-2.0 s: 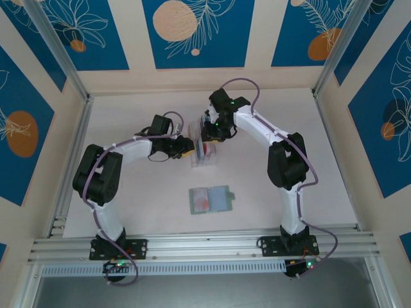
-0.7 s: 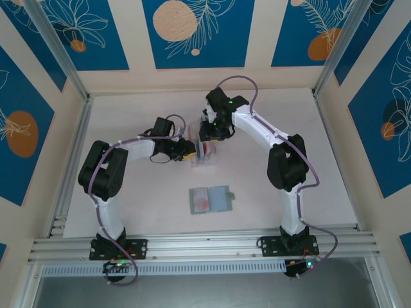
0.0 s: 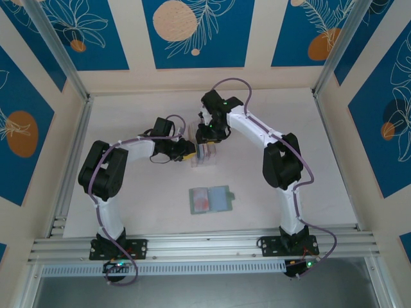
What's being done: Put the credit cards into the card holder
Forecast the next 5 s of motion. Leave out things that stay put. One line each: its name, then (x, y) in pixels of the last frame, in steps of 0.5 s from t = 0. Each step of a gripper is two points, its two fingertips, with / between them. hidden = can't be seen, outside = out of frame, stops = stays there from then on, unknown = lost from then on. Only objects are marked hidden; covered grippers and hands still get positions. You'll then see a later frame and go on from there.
robot's left gripper: (193, 155)/(196, 152) (193, 155)/(197, 152) (193, 155)/(197, 152) (193, 155)/(196, 153) (193, 156)/(196, 153) (193, 156)/(196, 153) (190, 147)/(194, 144) (193, 144)/(196, 141) (193, 145)/(196, 143) stops

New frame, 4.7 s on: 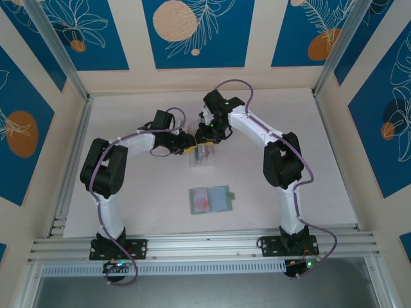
red and white credit card: (204, 148) (204, 148) (204, 148) (204, 148) (204, 148) (204, 148) (205, 146) (207, 143) (210, 148) (216, 166) (215, 184)
robot's left gripper: (194, 148)/(197, 146) (194, 148)/(197, 145) (194, 148)/(197, 145) (194, 148)/(198, 146) (194, 148)/(198, 146) (194, 148)/(198, 146) (194, 148)/(198, 146) (192, 148)/(195, 146) (188, 146)/(192, 144) (188, 168)/(193, 167) (199, 190)/(204, 190)
robot's right gripper: (198, 144)/(204, 144) (198, 144)/(205, 144) (197, 144)/(203, 144) (199, 143)/(203, 144) (200, 143)/(203, 143) (201, 142)/(203, 143) (204, 139)/(205, 139) (210, 138)/(210, 138) (214, 135)/(214, 135) (220, 162)/(221, 162) (219, 186)/(219, 186)

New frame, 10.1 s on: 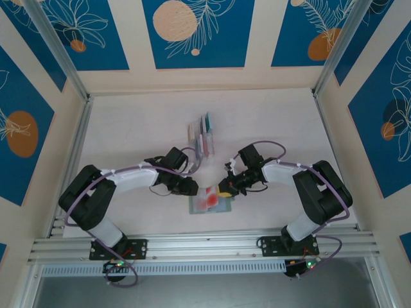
red and white credit card: (212, 196) (213, 193) (211, 198) (207, 199) (204, 198) stops
robot's left gripper: (192, 193)/(196, 193) (195, 194)/(200, 195) (191, 201)/(195, 201) (191, 201)/(195, 201) (191, 201)/(195, 201) (190, 198)/(194, 198) (192, 201)/(194, 201) (194, 201)/(196, 200) (194, 201)/(196, 201) (192, 192)/(195, 191) (187, 196)/(190, 195)
robot's right gripper: (217, 194)/(217, 194) (218, 189)/(218, 189) (216, 195)/(216, 196) (212, 196)/(213, 196) (209, 194)/(209, 194) (207, 196)/(208, 196) (209, 197)/(210, 197) (210, 197)/(210, 197) (208, 198)/(208, 198) (208, 197)/(208, 197) (207, 196)/(211, 197)

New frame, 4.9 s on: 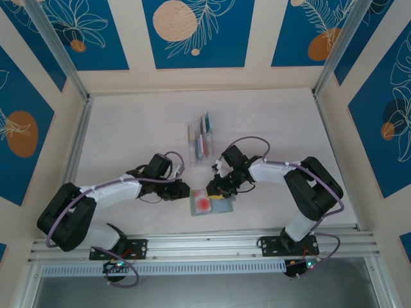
green folding card holder: (211, 201) (211, 201) (210, 200) (205, 198) (204, 198) (203, 198) (202, 198) (201, 200) stops
robot's left gripper: (187, 195)/(190, 195) (187, 199)/(190, 199) (189, 201)/(192, 200) (189, 202)/(192, 201) (188, 201)/(190, 200) (171, 196)/(174, 194) (172, 187)/(176, 185) (189, 183)/(193, 182) (192, 191)/(196, 190) (189, 198)/(192, 198) (189, 198)/(192, 198)
robot's right gripper: (207, 196)/(211, 197) (214, 184)/(225, 184) (231, 196)/(236, 196) (217, 188)/(217, 188) (191, 194)/(191, 194) (180, 192)/(189, 192) (215, 181)/(221, 182) (203, 203)/(204, 202) (199, 205)/(205, 205) (200, 195)/(207, 195) (202, 196)/(212, 197)

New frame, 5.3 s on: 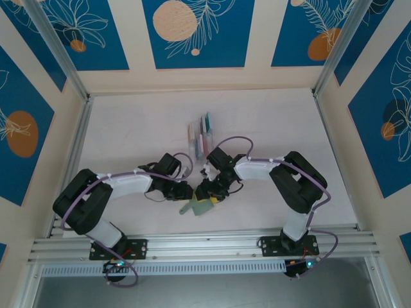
green folding card holder: (200, 201) (207, 189) (241, 191) (243, 176) (236, 183) (230, 189) (227, 192) stops
robot's left gripper: (189, 199)/(192, 198) (183, 197)/(189, 196) (177, 195)/(183, 194) (175, 194)/(181, 193) (174, 194)/(180, 193) (175, 193)/(183, 191) (201, 186)/(213, 187) (209, 189)/(221, 191) (211, 192)/(223, 197) stops
robot's right gripper: (197, 202)/(206, 202) (208, 192)/(209, 192) (247, 189)/(249, 189) (250, 175)/(252, 175) (231, 190)/(237, 187) (214, 183)/(226, 180) (240, 184)/(247, 185) (241, 185)/(245, 186) (242, 186)/(242, 186) (236, 187)/(236, 187) (230, 188)/(230, 188)

